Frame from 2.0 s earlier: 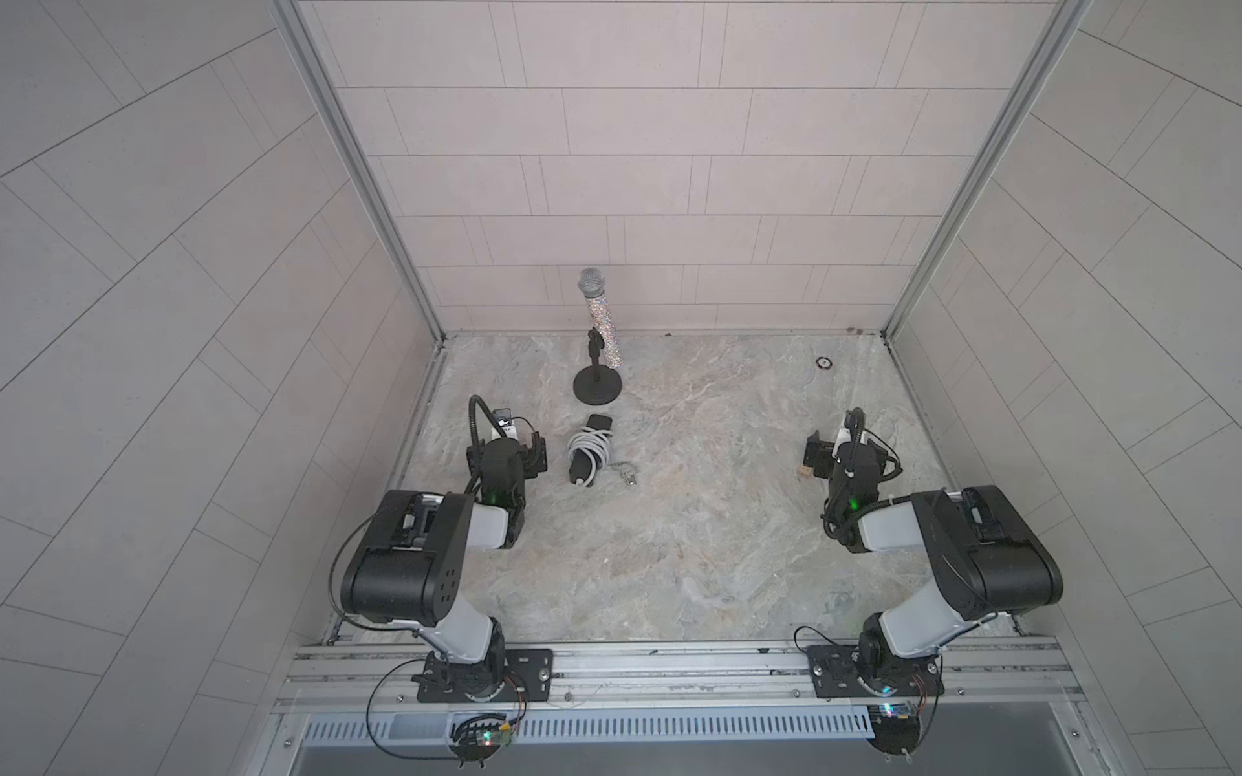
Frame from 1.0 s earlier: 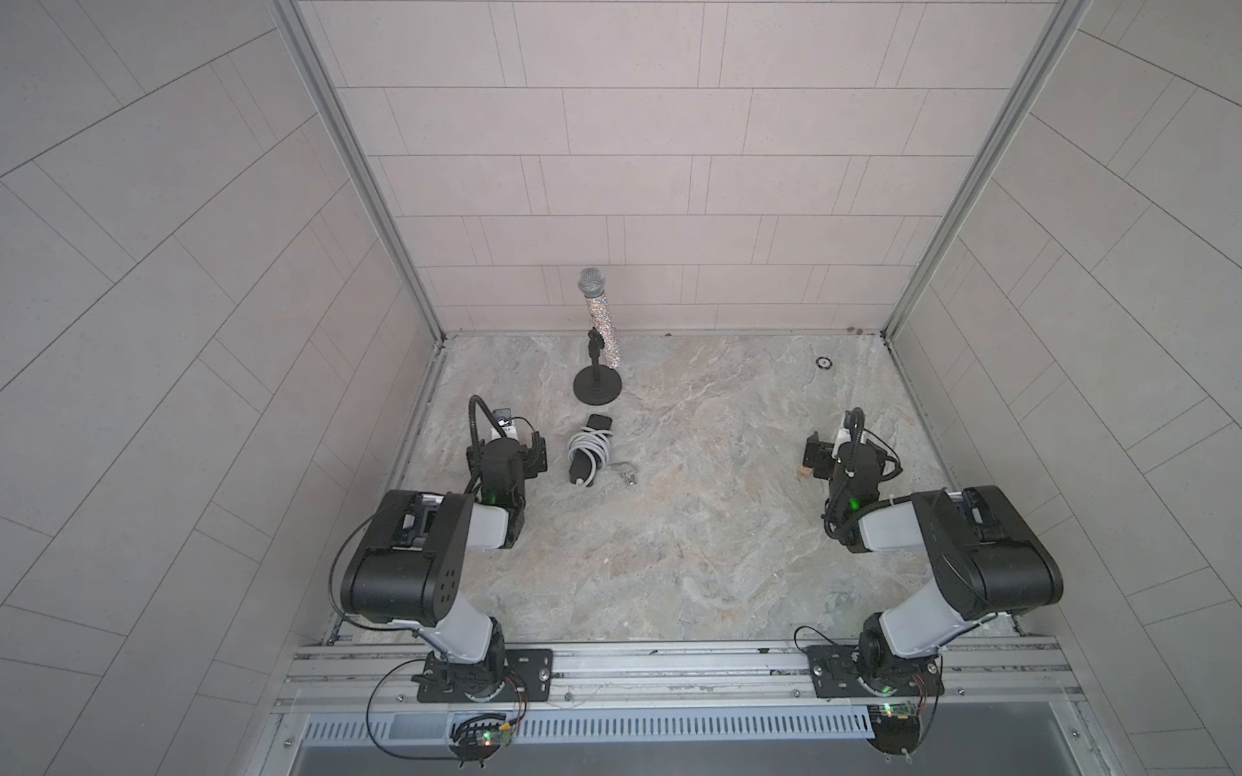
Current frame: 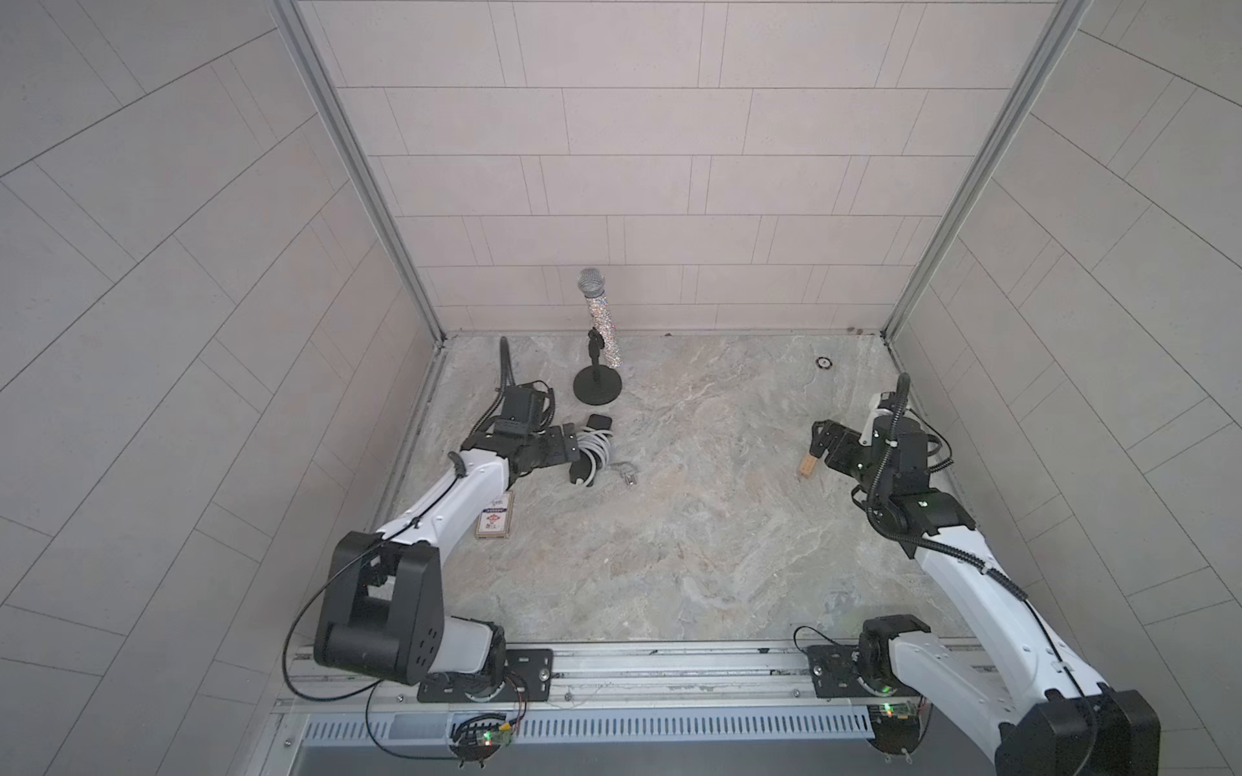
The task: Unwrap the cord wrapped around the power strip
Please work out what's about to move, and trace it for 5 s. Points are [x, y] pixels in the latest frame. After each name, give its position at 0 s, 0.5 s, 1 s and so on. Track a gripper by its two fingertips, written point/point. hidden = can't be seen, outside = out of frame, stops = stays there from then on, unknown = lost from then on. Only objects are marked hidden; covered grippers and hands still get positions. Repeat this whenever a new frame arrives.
black power strip: [590, 450] [590, 450] [590, 450] [590, 450] [599, 447] [623, 438] [649, 442] [661, 463] [663, 486] [654, 489] [638, 482]
white cord: [596, 454] [596, 454] [596, 454] [596, 454] [604, 451] [624, 443] [645, 447] [656, 464] [658, 482] [651, 484] [647, 475]
left gripper: [576, 456]/[569, 429] [609, 479]/[580, 473] [605, 476]/[577, 470] [600, 473]/[574, 467] [603, 471]/[579, 464] [616, 471]/[595, 460] [632, 481]/[614, 462] [642, 500]/[627, 477] [644, 520]/[631, 494] [633, 525]/[621, 501] [620, 518]/[603, 497]
right gripper: [811, 448]/[823, 423] [809, 448]/[817, 421] [812, 454]/[819, 426] [815, 460]/[821, 431] [798, 464]/[810, 436] [751, 464]/[779, 441] [722, 469]/[754, 446] [699, 478]/[726, 451] [676, 484]/[697, 457] [677, 469]/[687, 456] [706, 437]/[712, 432]

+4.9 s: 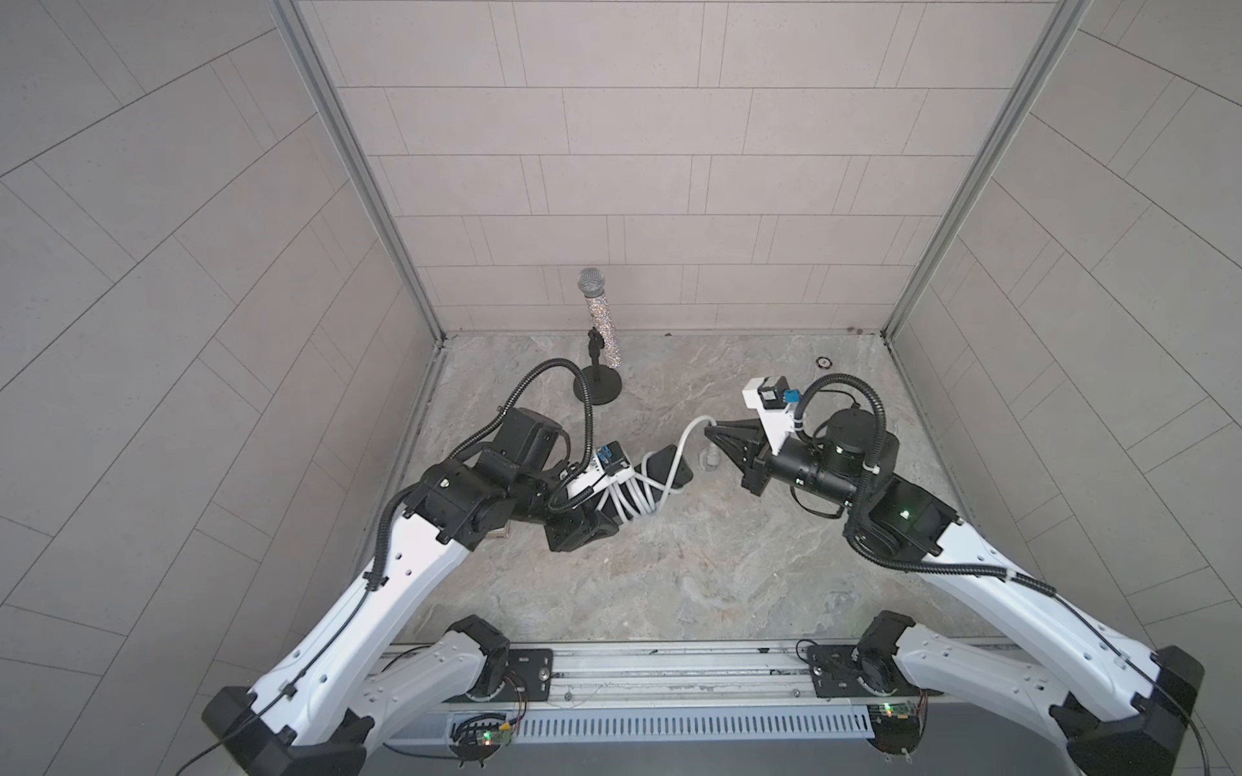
black power strip: [639, 489] [637, 454] [644, 459] [642, 476] [630, 445] [639, 413] [656, 400] [669, 407] [680, 425] [682, 438] [661, 451]
white cord: [646, 479] [650, 458] [653, 451] [659, 446] [668, 444] [667, 429] [670, 420] [676, 432] [681, 450] [680, 461] [676, 440]
left gripper: [619, 524]/[603, 502] [623, 493]/[603, 476] [631, 501]/[610, 483] [630, 515]/[610, 497] [622, 485]/[601, 469] [631, 455]/[607, 440] [648, 446]/[623, 427] [659, 455]/[635, 433] [666, 474]/[646, 451] [664, 486]/[645, 463] [644, 501]/[624, 480]
right gripper: [704, 431]/[710, 425] [713, 464]/[720, 458] [700, 433]/[706, 427] [714, 377]/[721, 372] [756, 434]/[763, 428] [749, 471]/[757, 466] [742, 469]/[763, 454] [719, 476]/[748, 455] [671, 488]/[697, 467] [652, 482]/[663, 470] [694, 394]/[702, 388]

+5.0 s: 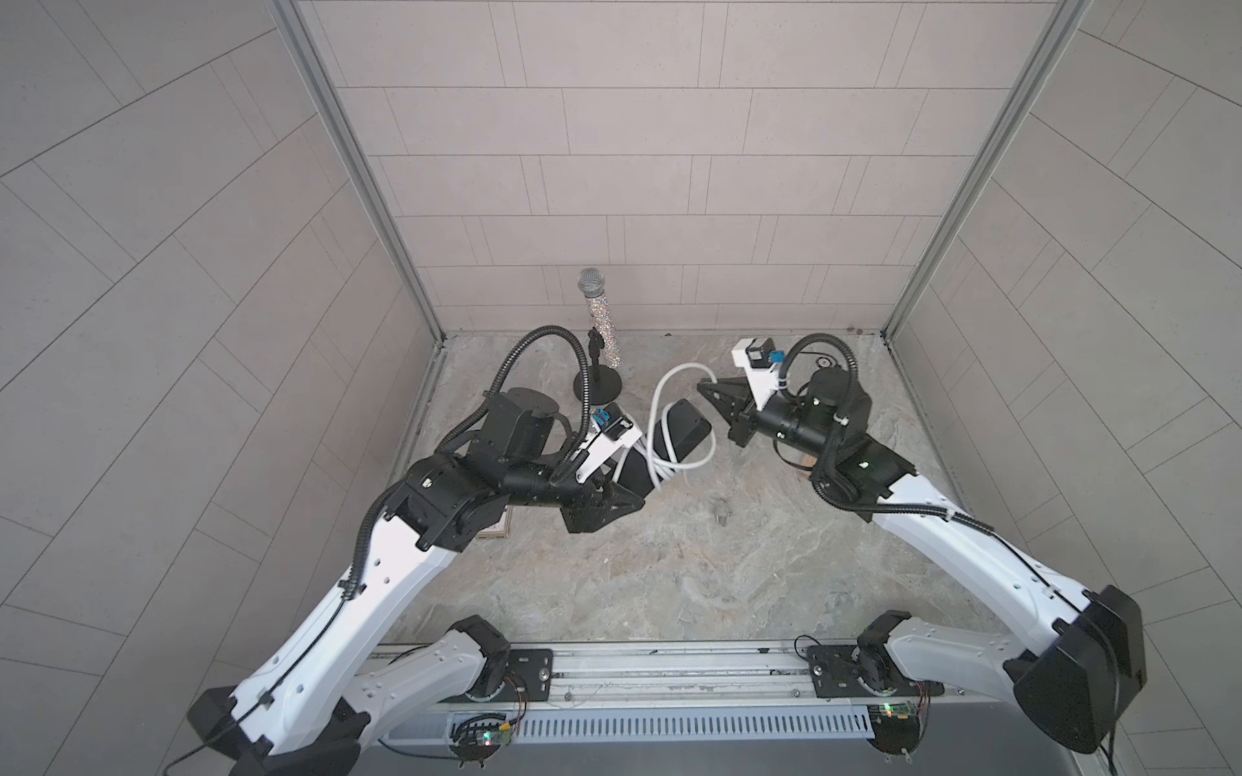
black power strip: [660, 452] [635, 402] [654, 398] [669, 405] [680, 423] [687, 429] [689, 436] [684, 445] [678, 401] [676, 384] [681, 417]
white cord: [675, 438] [685, 433] [683, 440] [680, 449] [683, 461] [686, 465] [687, 468] [685, 471] [680, 441] [678, 431] [681, 451]
left gripper: [642, 502]/[623, 481] [633, 446]/[607, 431] [651, 446]/[624, 428] [664, 456]/[638, 435] [670, 477]/[648, 453] [678, 485]/[656, 460] [677, 495]/[658, 469] [670, 505]/[651, 480] [676, 464]/[657, 444] [679, 446]/[658, 432] [665, 494]/[646, 474]
right gripper: [697, 388]/[704, 382] [763, 450]/[770, 444] [732, 469]/[749, 459] [722, 479]/[749, 456] [718, 470]/[743, 437] [689, 449]/[709, 420] [679, 436]/[697, 411] [660, 423]/[678, 404] [656, 446]/[672, 427] [651, 428]/[660, 417] [669, 395]/[676, 386]

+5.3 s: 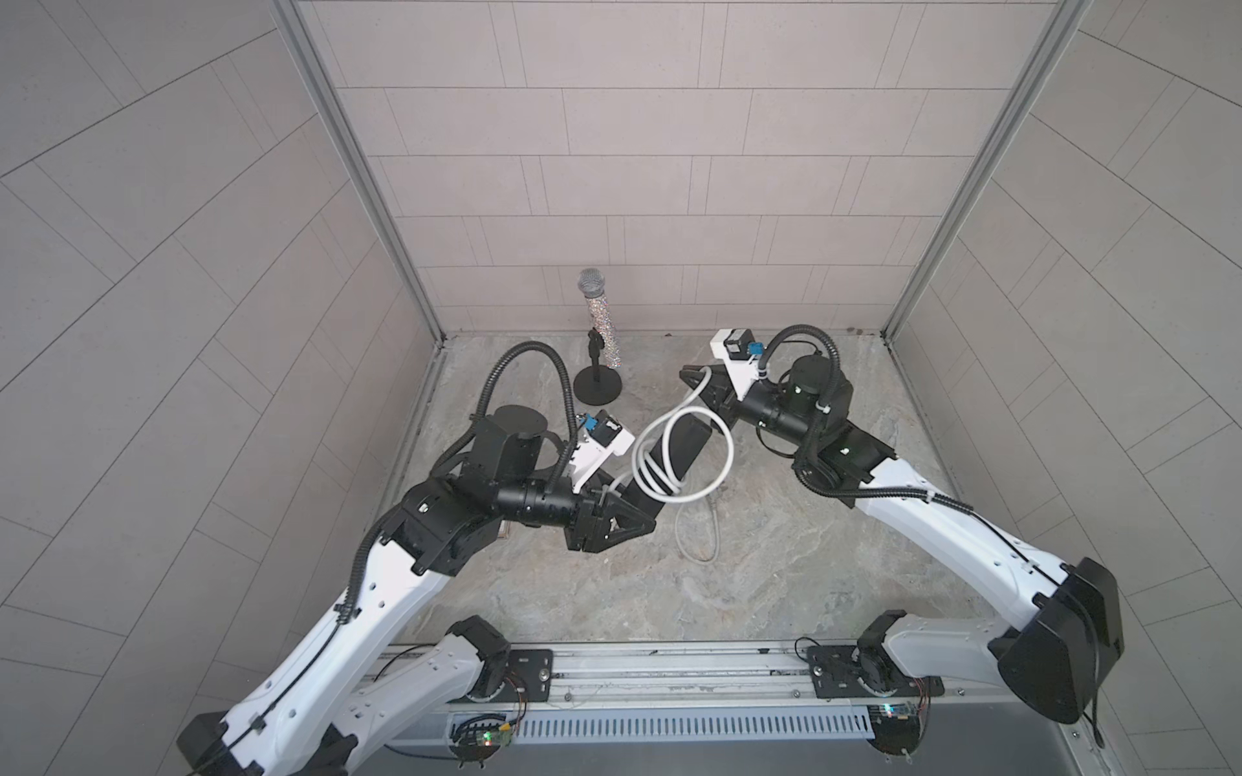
black power strip: [685, 438] [641, 442] [629, 396] [617, 386] [604, 385] [598, 384] [617, 385] [652, 393] [628, 428] [635, 446] [667, 404]
white cord: [683, 464] [695, 468] [667, 477] [655, 482] [653, 480] [650, 477] [685, 442] [723, 428] [688, 450] [686, 467] [694, 447]
small wooden block: hidden hidden [809, 462] hidden hidden [809, 462] hidden [819, 464] [834, 468] stops
left gripper: [656, 524]/[639, 501] [635, 489]/[611, 471] [626, 444]/[599, 429] [616, 434]/[588, 421] [605, 432]/[578, 420] [600, 431]/[573, 419] [619, 431]/[592, 419] [654, 440]/[628, 426] [635, 474]/[609, 463] [646, 490]/[618, 481] [679, 455]/[654, 446]
right gripper: [681, 376]/[687, 369] [744, 409]/[751, 403] [734, 500]/[740, 493] [729, 512]/[748, 501] [741, 496]/[765, 481] [729, 509]/[739, 492] [786, 430]/[792, 422] [817, 374]/[823, 368] [728, 402]/[737, 392] [733, 422]/[747, 402] [681, 459]/[706, 435]

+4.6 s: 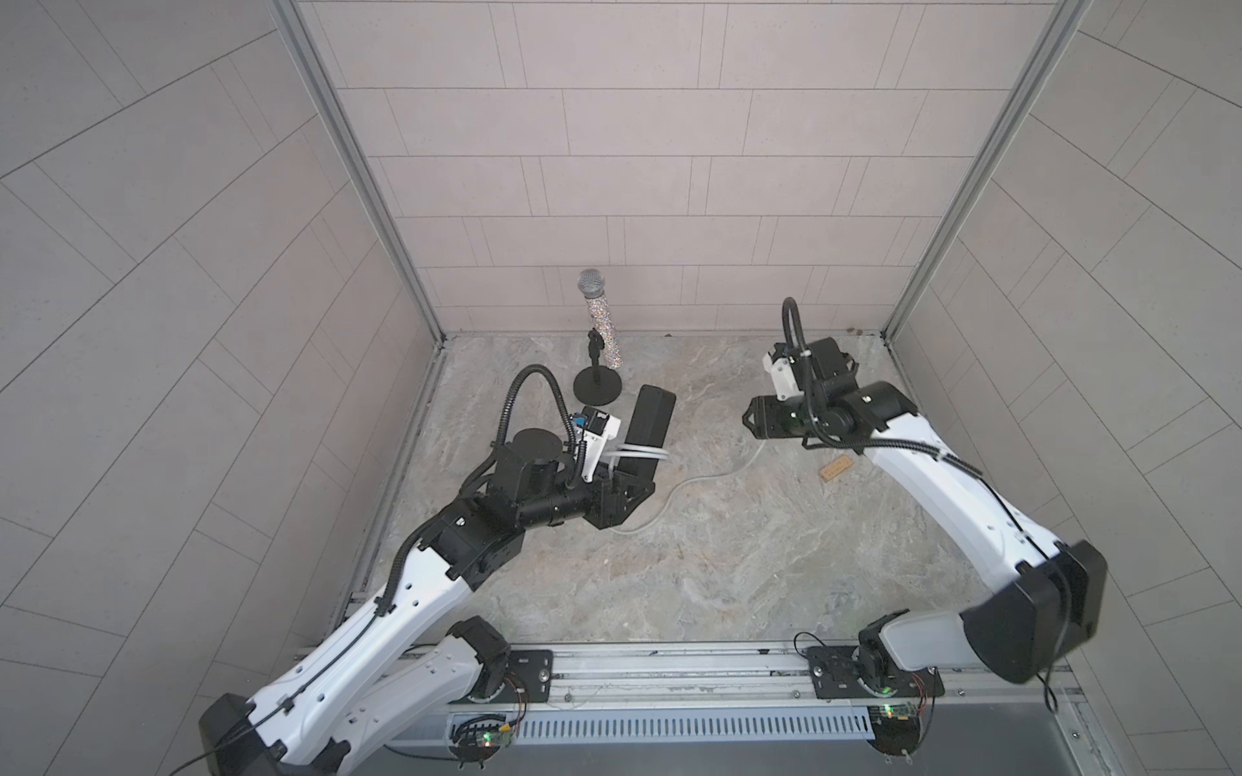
black power strip: [642, 444] [673, 393] [677, 387] [659, 422] [632, 459] [635, 423] [637, 449] [619, 447] [600, 411] [623, 413] [625, 405]
white cord: [691, 468] [695, 442] [698, 437] [702, 440] [708, 445] [700, 461] [712, 436] [723, 437] [720, 468] stops
left gripper: [654, 487]/[627, 479] [685, 447]/[661, 437] [690, 439]/[667, 431] [671, 473]/[646, 465] [644, 506]/[617, 497] [645, 473]/[614, 465] [639, 497]/[612, 484] [621, 493]/[595, 480] [614, 456]/[583, 450] [642, 457]/[611, 454] [647, 443]/[619, 442]
right gripper: [743, 423]/[759, 402] [665, 468]/[693, 443] [653, 444]/[667, 430] [662, 396]/[670, 387] [687, 362]/[694, 356] [716, 435]/[723, 430] [726, 369]/[734, 364] [743, 361]/[751, 356] [733, 431]/[741, 426] [709, 428]/[717, 420] [775, 455]/[783, 438]

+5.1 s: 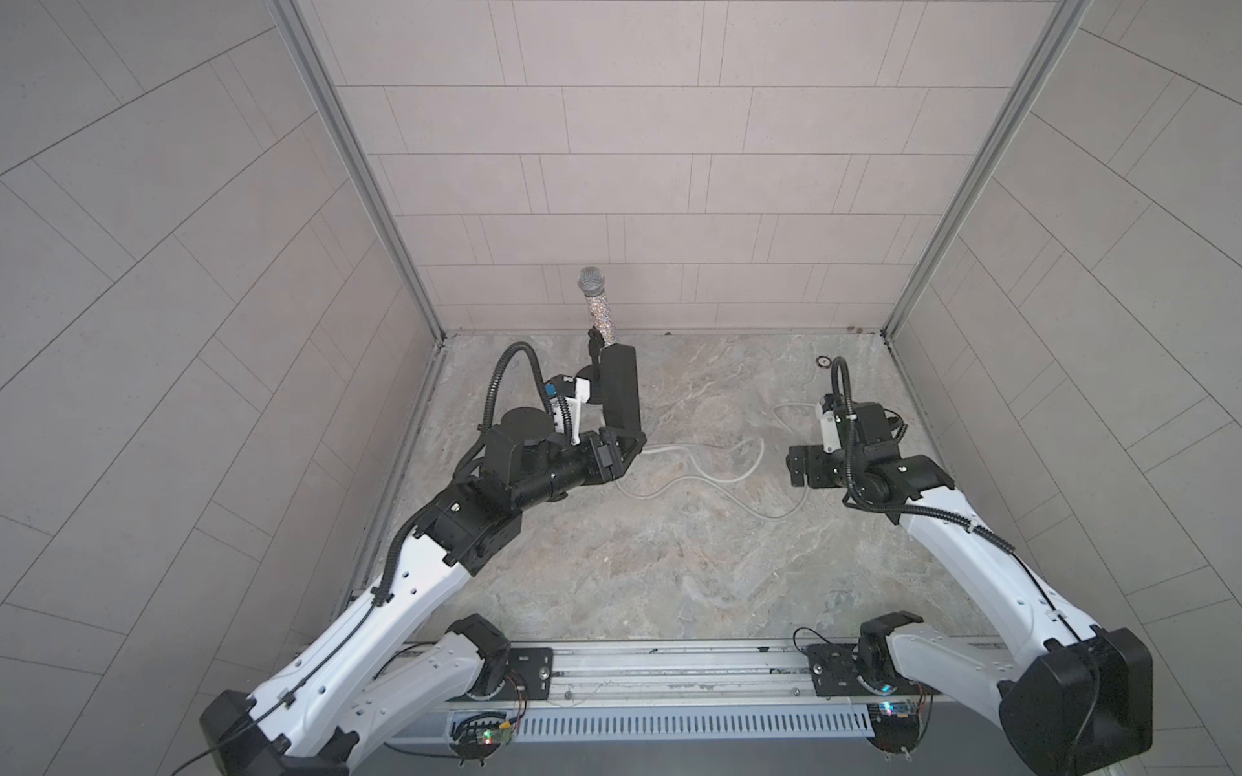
black power strip: [621, 402] [634, 390] [644, 384] [652, 384] [649, 381] [670, 373] [667, 399] [648, 420] [641, 423] [606, 412] [599, 399]
left gripper: [644, 438]/[615, 438] [658, 427]/[631, 425] [666, 423]/[643, 420] [671, 427]/[652, 423] [670, 424]/[650, 420] [641, 457]/[622, 452] [624, 408]/[594, 401] [649, 397]/[616, 385] [643, 398]/[614, 391] [602, 386]/[576, 384] [588, 370]/[565, 375]
right gripper: [788, 468]/[796, 448] [724, 430]/[737, 418] [677, 399]/[693, 390] [642, 372]/[660, 365] [638, 371]/[654, 364] [655, 369]/[675, 363] [649, 404]/[672, 394] [630, 435]/[655, 421] [625, 435]/[650, 421] [703, 433]/[734, 415] [737, 486]/[752, 463]

